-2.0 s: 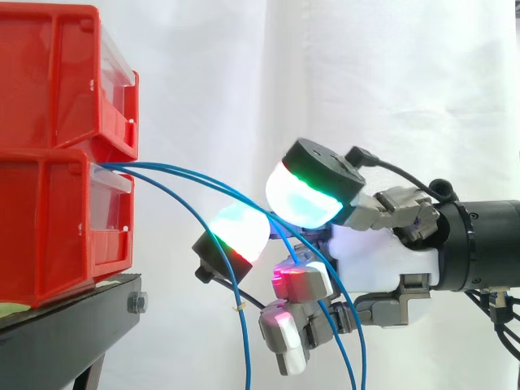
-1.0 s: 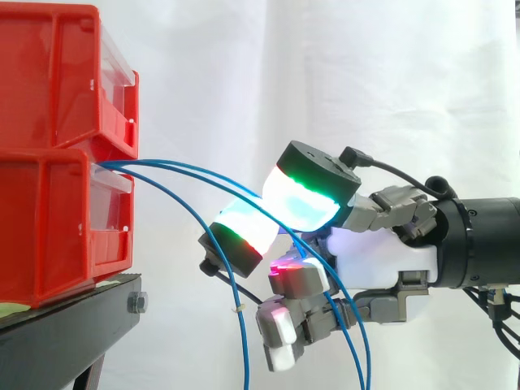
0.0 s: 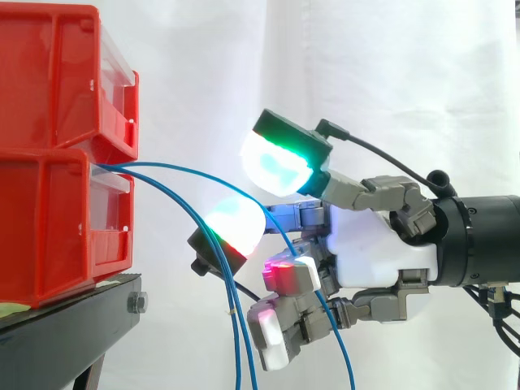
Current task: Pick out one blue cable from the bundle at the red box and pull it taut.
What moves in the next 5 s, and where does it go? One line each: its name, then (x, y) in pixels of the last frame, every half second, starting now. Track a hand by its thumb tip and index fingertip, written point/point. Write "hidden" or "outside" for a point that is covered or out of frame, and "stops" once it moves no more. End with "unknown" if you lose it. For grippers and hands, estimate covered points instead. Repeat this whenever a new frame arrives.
blue cable: (269, 214) (272, 214) (273, 213) (271, 214) (273, 215) (275, 215) (285, 219) (279, 214) (274, 211) (275, 212) (279, 217)
five-fingered robot hand: (254, 172)/(249, 204) (245, 178)/(252, 200) (247, 183)/(253, 200) (249, 188)/(253, 203) (251, 189)/(253, 203) (254, 191)/(253, 202) (254, 190)/(255, 202) (253, 188)/(255, 201) (254, 182)/(254, 200) (259, 186)/(253, 200) (261, 194)/(250, 200)

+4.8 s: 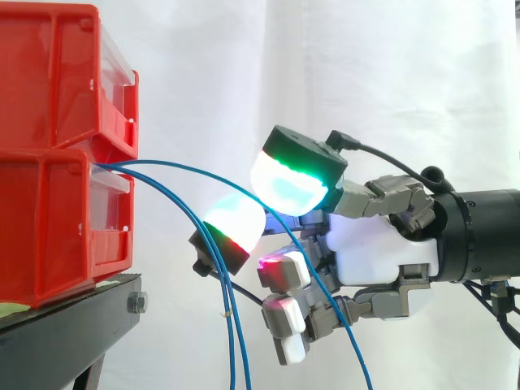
blue cable: (275, 214) (284, 222) (278, 217) (285, 221) (287, 221) (284, 218) (281, 214) stops
five-fingered robot hand: (262, 193)/(251, 201) (260, 195)/(249, 200) (258, 191)/(249, 198) (256, 189)/(248, 196) (254, 186)/(248, 196) (250, 182)/(248, 195) (248, 175)/(249, 194) (245, 173)/(248, 193) (243, 178)/(247, 193) (245, 182)/(248, 196) (247, 184)/(251, 199)

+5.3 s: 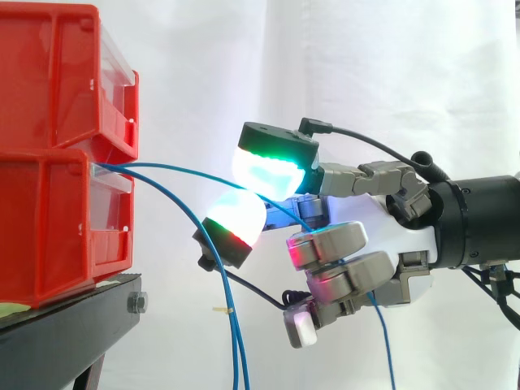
blue cable: (288, 213) (296, 209) (304, 204) (311, 200) (311, 196) (312, 192) (312, 189) (311, 188) (306, 193) (299, 201) (292, 202)
five-fingered robot hand: (248, 183)/(251, 197) (261, 183)/(264, 196) (274, 183)/(278, 196) (288, 184)/(291, 195) (286, 178)/(287, 192) (284, 173)/(282, 189) (284, 168)/(279, 189) (284, 166)/(278, 191) (279, 166)/(279, 191) (275, 165)/(279, 191) (269, 163)/(267, 193)

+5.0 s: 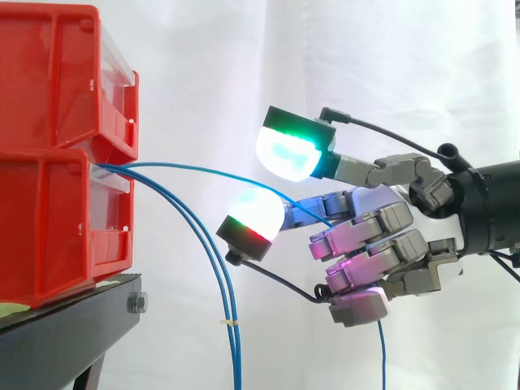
blue cable: (292, 202) (292, 202) (292, 202) (292, 203) (292, 203) (292, 203) (292, 202) (292, 202) (292, 202) (314, 191) (352, 179)
five-fingered robot hand: (269, 163)/(267, 193) (265, 167)/(262, 197) (261, 173)/(258, 200) (260, 186)/(258, 199) (260, 185)/(258, 198) (261, 182)/(258, 195) (262, 181)/(259, 193) (262, 182)/(261, 193) (263, 182)/(263, 192) (297, 178)/(297, 186) (356, 175)/(355, 183)

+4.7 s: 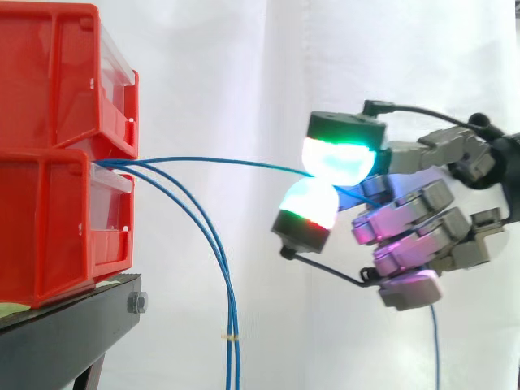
blue cable: (329, 184) (367, 175) (379, 184) (354, 146) stops
five-fingered robot hand: (319, 175)/(319, 182) (381, 175)/(379, 183) (403, 185)/(401, 192) (377, 149)/(373, 155) stops

